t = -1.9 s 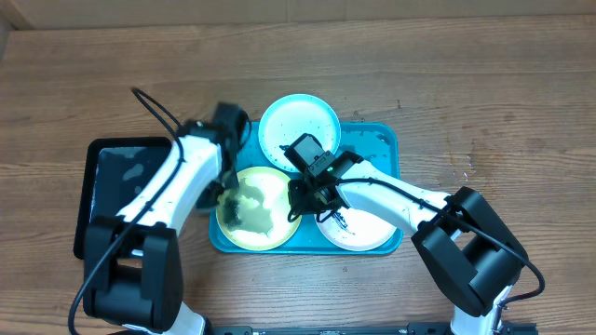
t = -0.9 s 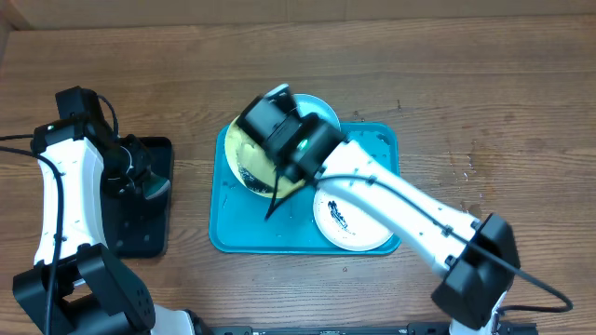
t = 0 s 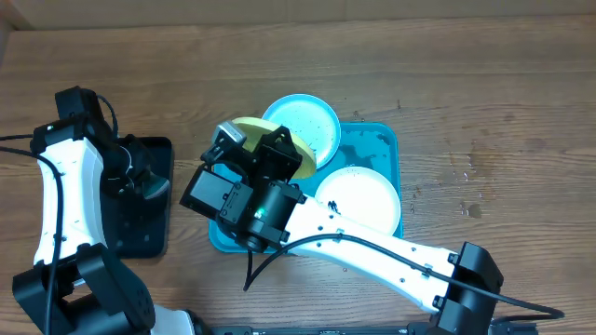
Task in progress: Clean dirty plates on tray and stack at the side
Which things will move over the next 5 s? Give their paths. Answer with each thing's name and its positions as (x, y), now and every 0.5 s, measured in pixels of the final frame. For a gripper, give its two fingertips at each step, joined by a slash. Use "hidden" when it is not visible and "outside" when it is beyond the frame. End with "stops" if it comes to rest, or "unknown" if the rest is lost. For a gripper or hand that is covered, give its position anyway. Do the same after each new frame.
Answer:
yellow plate: (273, 149) (276, 141) (279, 132) (319, 127) (417, 126) (472, 131) (466, 143) (464, 148) stops
light blue plate: (300, 133) (300, 133) (300, 133) (300, 133) (300, 133) (300, 133) (300, 133) (300, 133) (300, 133) (297, 133) (278, 138)
robot's right gripper: (289, 133)/(289, 133) (276, 147)/(276, 147) (281, 160)/(281, 160) (424, 86)/(424, 86) (533, 130)/(533, 130) (499, 162)/(502, 165) (447, 138)/(464, 153) (350, 123)/(378, 127) (328, 125)/(352, 129) (325, 139)/(341, 141) (296, 172)/(299, 172)

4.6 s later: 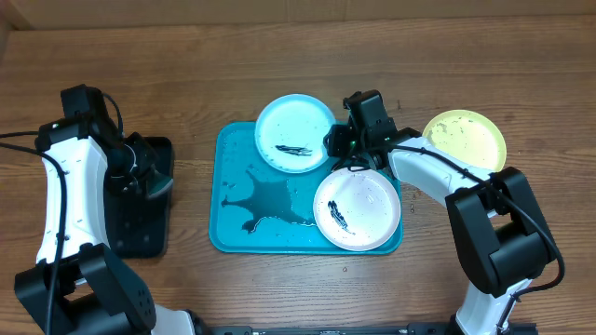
light blue plate: (296, 133) (274, 139) (271, 140) (271, 140) (257, 145) (257, 145) (257, 145) (242, 191) (240, 203) stops
robot's right gripper: (325, 142)/(337, 144) (287, 187)/(290, 187) (283, 143)/(306, 135) (321, 126)/(344, 126) (302, 138)/(324, 137) (292, 136)/(314, 136) (292, 152)/(297, 151) (284, 190)/(285, 190) (267, 159)/(288, 151) (254, 172)/(262, 149) (222, 186)/(223, 159)

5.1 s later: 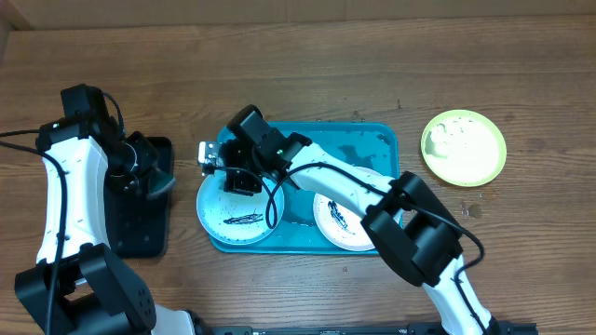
light blue plate: (240, 203) (239, 199) (259, 184) (259, 184) (260, 183) (247, 177) (250, 165) (264, 167) (256, 182) (250, 186) (247, 186)
white plate: (357, 208) (357, 208) (357, 208) (357, 208) (357, 208) (346, 216) (342, 219) stops
dark green sponge: (160, 186) (160, 186) (160, 186) (160, 185) (160, 184) (173, 179) (199, 173) (224, 169) (237, 174) (244, 193) (227, 197)
robot's left gripper: (154, 173)/(154, 172) (154, 173)/(154, 172) (154, 173)/(154, 172) (153, 173)/(154, 172) (154, 172)/(154, 171) (158, 170)/(158, 170) (199, 162)/(199, 162) (218, 156)/(219, 156) (234, 160)/(234, 160) (254, 187)/(254, 187) (228, 191)/(229, 191)
robot's right gripper: (224, 188)/(225, 162) (233, 176)/(235, 166) (250, 158)/(260, 147) (252, 130)/(262, 112) (265, 153)/(270, 140) (270, 149)/(270, 149) (289, 158)/(289, 158) (313, 181)/(313, 181) (298, 194)/(298, 194) (293, 194)/(293, 194) (291, 194)/(291, 194)

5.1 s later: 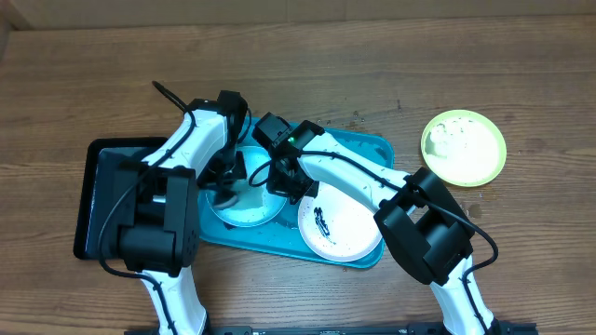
light blue plate: (247, 186) (248, 186) (248, 186) (246, 188) (250, 188) (263, 154) (260, 138) (256, 140) (323, 124) (429, 98) (474, 115)
dark green sponge: (223, 197) (233, 169) (254, 182) (216, 194) (201, 158) (149, 173) (152, 191) stops
robot's left gripper: (217, 190)/(217, 190) (232, 166)/(232, 166) (254, 173)/(255, 173) (208, 186)/(208, 186) (194, 148)/(194, 148) (141, 163)/(142, 163) (144, 181)/(144, 181) stops
robot's right gripper: (291, 194)/(291, 194) (292, 194)/(292, 194) (292, 194)/(292, 194) (291, 194)/(291, 194) (293, 188)/(293, 188) (302, 134)/(302, 134) (278, 124)/(278, 124) (270, 131)/(270, 131) (365, 104)/(365, 104) (501, 119)/(501, 119) (532, 146)/(532, 146)

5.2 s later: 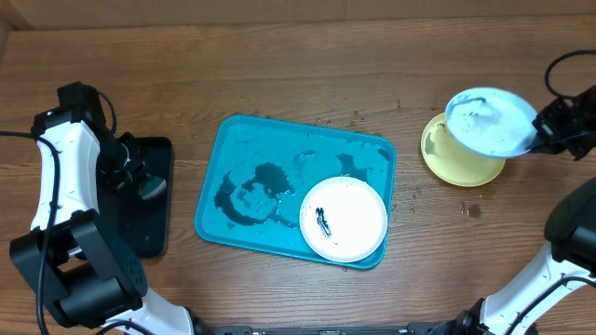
light blue plate: (492, 122) (468, 137) (457, 145) stops
robot's right gripper: (527, 151)/(527, 151) (487, 170)/(488, 171) (486, 164)/(502, 177) (422, 160)/(444, 168) (398, 171)/(398, 171) (389, 179)/(406, 184) (388, 177)/(399, 179) (388, 174)/(394, 175) (383, 158)/(384, 158) (381, 163)/(390, 163) (383, 154)/(409, 157)

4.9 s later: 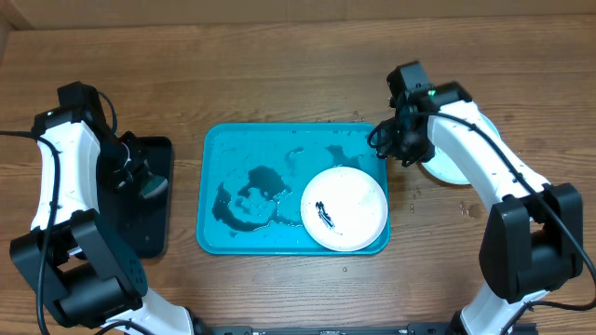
white plate: (345, 208) (345, 208) (345, 208) (331, 203) (315, 196) (305, 179) (290, 193) (293, 191) (297, 195) stops
dark green sponge: (154, 187) (154, 187) (155, 186) (167, 180) (181, 173) (254, 188) (292, 193) (294, 200) (275, 206) (292, 198) (309, 191)
robot's left gripper: (146, 176)/(146, 176) (147, 176)/(148, 176) (148, 176)/(148, 175) (149, 175)/(150, 175) (180, 163)/(180, 163) (258, 177)/(258, 177) (293, 181)/(294, 181) (294, 191)/(294, 191) (266, 200)/(266, 200) (290, 164)/(291, 164) (302, 185)/(302, 185)
robot's right gripper: (382, 155)/(406, 156) (354, 186)/(376, 179) (359, 186)/(378, 176) (366, 197)/(375, 192) (353, 186)/(353, 186) (345, 177)/(345, 177) (331, 188)/(331, 188) (332, 187)/(332, 187) (339, 197)/(339, 197) stops

